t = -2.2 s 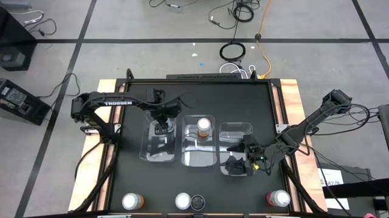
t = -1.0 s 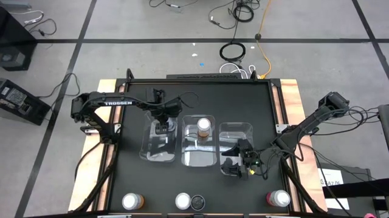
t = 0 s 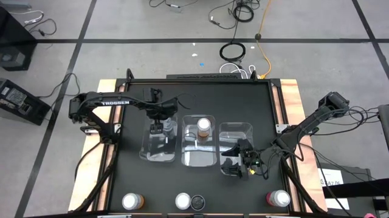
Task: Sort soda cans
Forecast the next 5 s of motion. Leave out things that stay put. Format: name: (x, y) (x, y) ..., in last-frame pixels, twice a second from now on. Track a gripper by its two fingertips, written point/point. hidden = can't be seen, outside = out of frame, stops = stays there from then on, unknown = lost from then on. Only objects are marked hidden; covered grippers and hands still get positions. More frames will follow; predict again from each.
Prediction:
robot's left gripper: (159, 114)/(160, 126) (150, 107)/(155, 119) (139, 122)/(147, 129) (135, 153)/(146, 160) (143, 172)/(153, 180) (149, 169)/(159, 178) (148, 169)/(160, 179) (145, 177)/(158, 184) (131, 188)/(145, 193) (124, 196)/(139, 200) (124, 200)/(138, 206)
robot's right gripper: (221, 167)/(221, 155) (222, 171)/(221, 158) (225, 178)/(222, 165) (231, 187)/(225, 172) (233, 190)/(226, 175) stops

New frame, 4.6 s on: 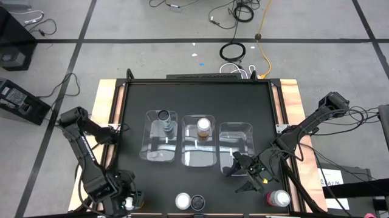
orange bottle with white cap: (133, 201) (133, 201) (133, 201) (133, 201) (132, 199) (145, 179) (161, 163) (177, 147) (193, 131) stops
robot's left gripper: (125, 197)/(140, 201) (123, 201)/(138, 207) (122, 202)/(136, 209) (124, 201)/(136, 208) (125, 201)/(136, 208) (138, 176)/(147, 185) (163, 138)/(168, 149) (187, 124)/(189, 136) (191, 128)/(192, 140) (189, 124)/(191, 135) (193, 122)/(193, 133)
robot's right gripper: (235, 192)/(227, 177) (235, 192)/(227, 176) (235, 191)/(227, 176) (235, 191)/(227, 176) (235, 191)/(227, 176) (232, 188)/(225, 173) (227, 180)/(223, 165) (224, 174)/(222, 160) stops

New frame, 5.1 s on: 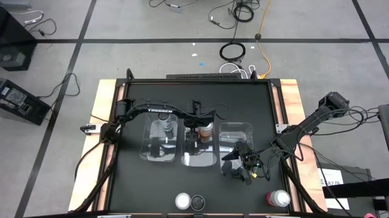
robot's left gripper: (193, 122)/(193, 134) (193, 122)/(194, 134) (193, 121)/(194, 135) (188, 119)/(189, 133) (181, 110)/(184, 125) (171, 114)/(172, 131) (184, 155)/(182, 173) (183, 162)/(180, 179) (170, 152)/(166, 169) (165, 146)/(161, 162) (165, 143)/(163, 159)
robot's right gripper: (223, 174)/(222, 160) (223, 174)/(222, 160) (223, 174)/(222, 160) (224, 174)/(222, 160) (224, 175)/(222, 161) (224, 175)/(222, 161) (224, 175)/(222, 160) (240, 157)/(246, 143) (247, 167)/(258, 155) (263, 177)/(277, 169) (269, 187)/(280, 174)

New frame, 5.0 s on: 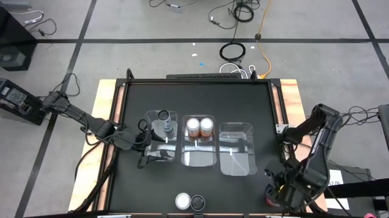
red bottle with white cap: (278, 199) (278, 199) (278, 199) (278, 199) (278, 198) (276, 193) (268, 171) (249, 144) (243, 138) (241, 134) (241, 135)
robot's right gripper: (269, 187)/(280, 174) (271, 196)/(278, 180) (276, 200)/(281, 183) (276, 202)/(280, 185) (277, 204)/(282, 188) (275, 198)/(280, 187) (267, 178)/(273, 168) (249, 151)/(255, 141) (241, 144)/(246, 134) stops

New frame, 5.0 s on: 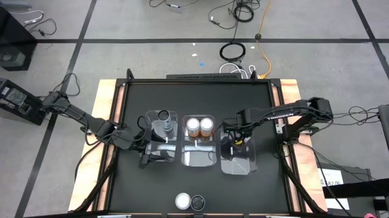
robot's right gripper: (240, 141)/(247, 132) (240, 141)/(247, 131) (240, 142)/(247, 131) (240, 140)/(247, 128) (234, 134)/(242, 120) (237, 148)/(245, 133) (229, 156)/(236, 141) (222, 158)/(230, 144) (225, 163)/(233, 149) stops

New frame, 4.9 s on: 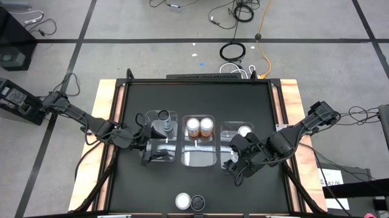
silver soda can: (198, 203) (198, 203) (198, 203) (198, 203) (198, 203) (198, 203) (198, 203) (198, 203) (198, 203) (198, 200) (199, 194)
robot's left gripper: (167, 139)/(166, 154) (168, 139)/(167, 155) (176, 152)/(173, 171) (187, 173)/(184, 194) (194, 190)/(191, 211) (199, 197)/outside (201, 194)/(199, 215) (204, 193)/(203, 213) (202, 192)/(201, 212) (202, 195)/(201, 209) (204, 191)/(203, 206)
robot's right gripper: (224, 163)/(233, 149) (224, 162)/(234, 149) (229, 162)/(239, 149) (242, 174)/(252, 162) (249, 182)/(258, 168) stops

